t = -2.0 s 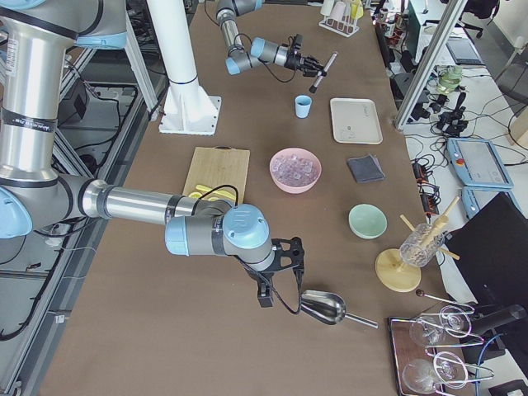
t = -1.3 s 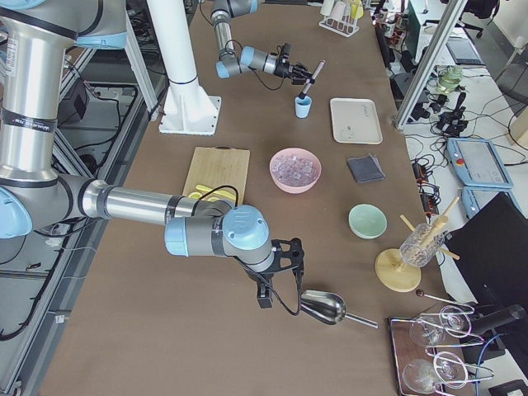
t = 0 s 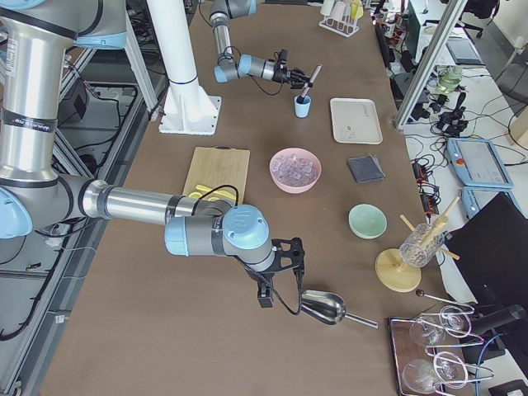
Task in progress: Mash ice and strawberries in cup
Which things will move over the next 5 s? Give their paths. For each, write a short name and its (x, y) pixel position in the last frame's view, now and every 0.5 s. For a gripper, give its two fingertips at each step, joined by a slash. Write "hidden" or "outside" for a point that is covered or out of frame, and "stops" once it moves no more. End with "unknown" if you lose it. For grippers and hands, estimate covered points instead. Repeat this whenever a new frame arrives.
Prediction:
metal muddler with black tip: (309, 84) (312, 82) (315, 80) (317, 79) (317, 78) (318, 77) (325, 73) (326, 67) (315, 57) (304, 47) (293, 39)
robot's left gripper: (313, 82)/(313, 86) (319, 76)/(319, 80) (318, 81)/(318, 85) (320, 79)/(320, 83) (324, 72)/(323, 76) (319, 77)/(319, 81) (324, 75)/(323, 78) (335, 68)/(334, 71) (333, 59)/(332, 61) (314, 48)/(313, 50) (293, 42)/(292, 44)

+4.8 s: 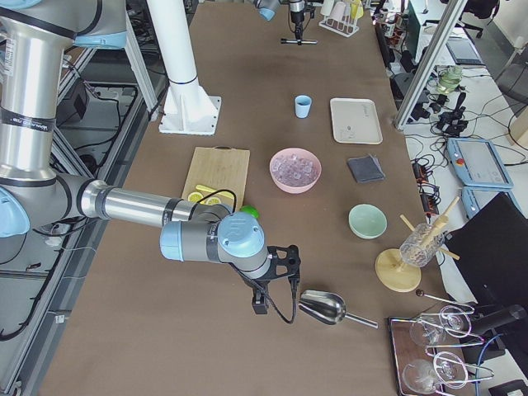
metal muddler with black tip: (299, 41) (287, 38) (285, 39) stops
robot's left gripper: (302, 44)/(301, 47) (288, 40)/(287, 42) (287, 36)/(284, 42) (291, 25)/(288, 30) (300, 4)/(297, 8) outside outside stops
robot's right gripper: (265, 273)/(265, 305) (264, 275)/(264, 307) (264, 277)/(263, 309) (263, 280)/(261, 312) (262, 282)/(260, 314) (261, 285)/(260, 317) (263, 286)/(261, 318) (271, 282)/(268, 315) (269, 284)/(265, 316) (278, 274)/(275, 305) (285, 266)/(283, 296)

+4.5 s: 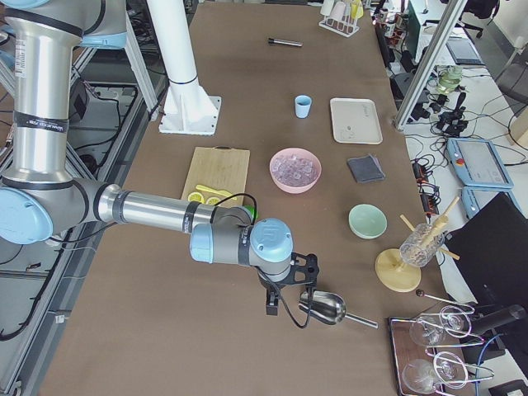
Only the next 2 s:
robot's right gripper: (277, 275)/(274, 307) (285, 266)/(283, 296) (288, 264)/(287, 295) (295, 263)/(295, 293) (299, 261)/(299, 291)

